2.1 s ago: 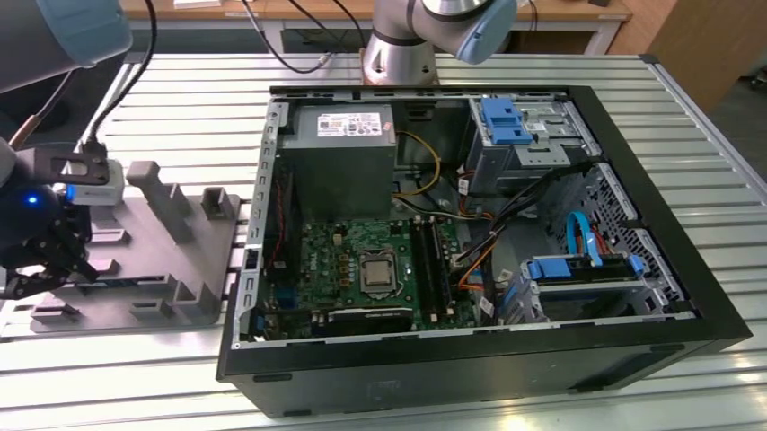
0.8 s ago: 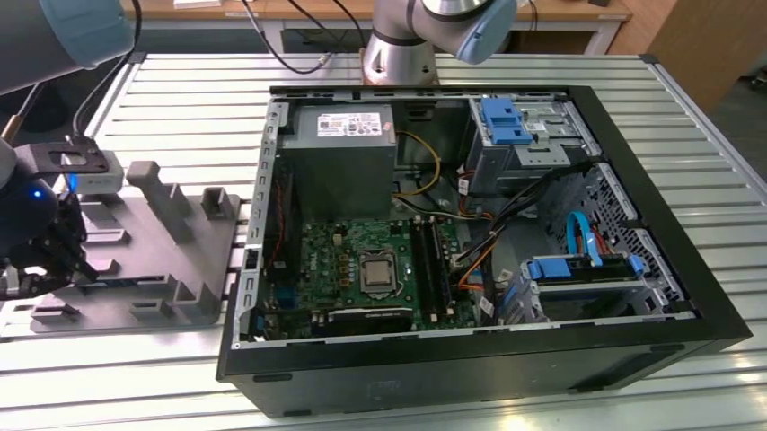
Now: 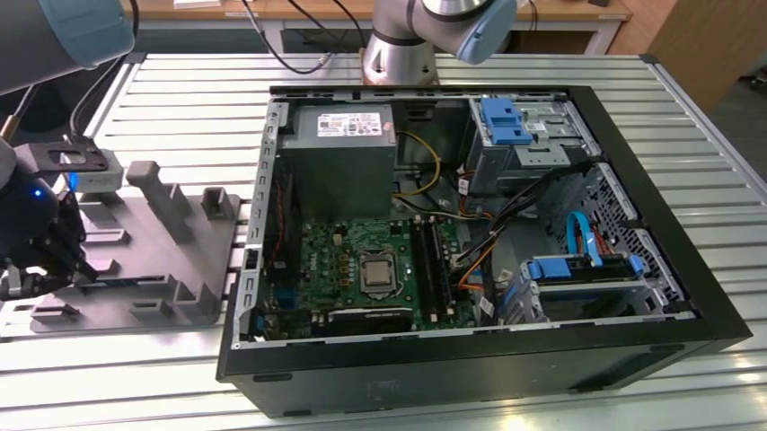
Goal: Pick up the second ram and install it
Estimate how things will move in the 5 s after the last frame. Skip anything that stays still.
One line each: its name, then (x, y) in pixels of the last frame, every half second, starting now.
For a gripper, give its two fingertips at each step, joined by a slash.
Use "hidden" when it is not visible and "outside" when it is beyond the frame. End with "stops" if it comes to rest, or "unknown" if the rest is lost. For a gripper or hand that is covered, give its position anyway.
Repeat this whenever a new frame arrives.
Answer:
gripper: (92, 291)/(92, 291) (93, 285)/(90, 297) (94, 281)/(89, 301) (98, 280)/(93, 300) (104, 279)/(99, 299) (109, 280)/(103, 300) (113, 283)/(107, 302) (114, 284)/(108, 303) (114, 285)/(108, 303) (112, 292)/(111, 296) (112, 292)/(111, 295)

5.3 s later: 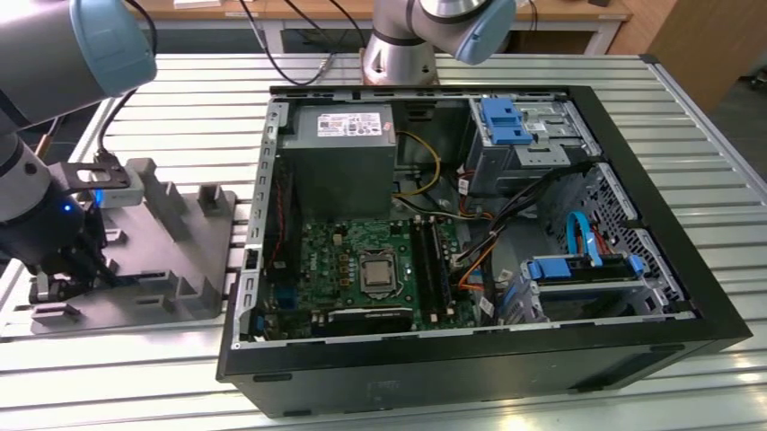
RAM stick: (109, 281) (109, 281) (109, 281) (109, 281) (105, 279) (102, 276) (99, 274) (98, 272) (96, 271) stops
gripper: (112, 292)/(111, 295) (112, 292)/(111, 296) (112, 293)/(111, 296) (112, 292)/(111, 295) (108, 289)/(107, 292) (105, 286)/(104, 289) (102, 284)/(101, 287) (100, 283)/(99, 286) stops

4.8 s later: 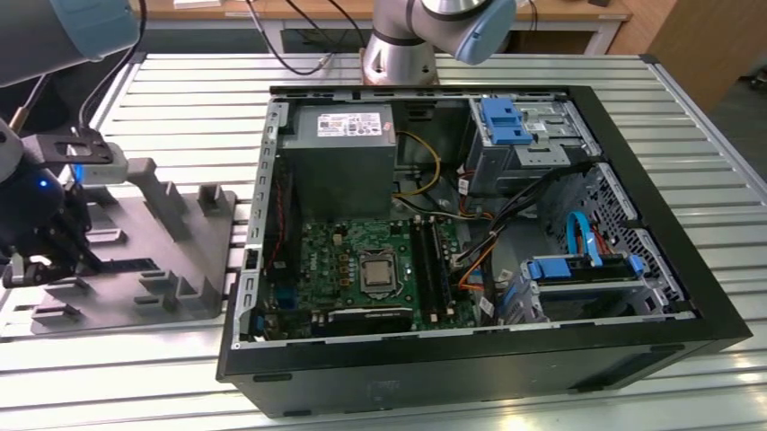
RAM stick: (93, 268) (92, 266) (90, 265) (89, 263) (88, 262) (87, 261) (86, 260) (84, 259) stops
gripper: (96, 279)/(95, 283) (95, 279)/(94, 282) (94, 277)/(93, 281) (92, 276)/(91, 279) (91, 275)/(89, 278) (89, 274)/(88, 277) (88, 272)/(87, 276) (86, 271)/(85, 275) stops

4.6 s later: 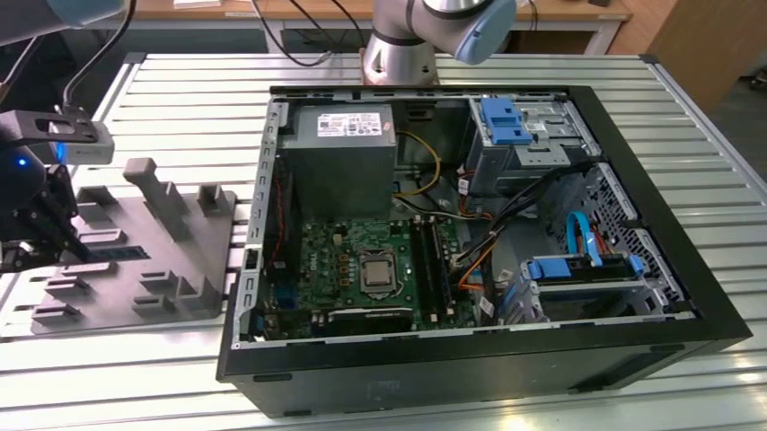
RAM stick: (81, 256) (80, 255) (78, 253) (76, 251) (75, 249) (74, 247) (72, 246) (70, 244) (68, 243) stops
gripper: (83, 268)/(82, 272) (81, 267)/(80, 271) (80, 266)/(79, 269) (78, 264)/(77, 268) (76, 263)/(75, 266) (74, 261)/(73, 265) (73, 260)/(71, 263) (70, 258)/(69, 261) (68, 256)/(67, 260) stops

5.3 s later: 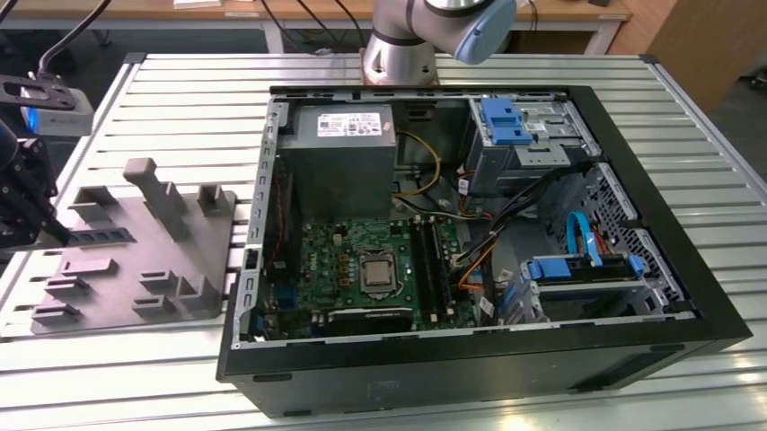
RAM stick: (64, 238) (62, 237) (60, 235) (59, 233) (57, 232) (55, 230) (53, 227) (50, 225) (48, 223) (46, 221) (43, 219)
gripper: (63, 252)/(62, 256) (61, 251)/(60, 254) (59, 249)/(58, 252) (57, 247)/(56, 251) (55, 245)/(54, 249) (53, 243)/(51, 247) (50, 242)/(49, 245) (48, 240)/(46, 243) (46, 238)/(44, 241) (43, 236)/(42, 239) (41, 234)/(39, 237)

